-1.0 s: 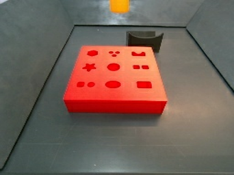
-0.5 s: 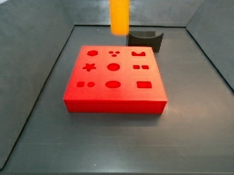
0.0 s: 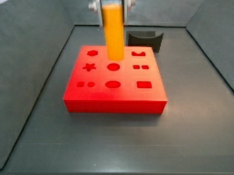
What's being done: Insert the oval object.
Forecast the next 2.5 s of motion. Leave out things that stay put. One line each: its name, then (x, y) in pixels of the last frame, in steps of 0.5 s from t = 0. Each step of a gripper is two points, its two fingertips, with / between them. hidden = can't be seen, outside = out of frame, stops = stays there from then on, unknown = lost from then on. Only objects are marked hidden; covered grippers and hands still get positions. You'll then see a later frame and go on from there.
orange oval peg: (114, 32) (113, 56) (116, 66) (113, 67) (109, 71) (113, 79)
robot gripper: (102, 26)/(125, 24) (102, 53)/(124, 47) (106, 63)/(126, 58) (104, 64)/(124, 60) (100, 67)/(119, 64) (105, 78)/(123, 75)

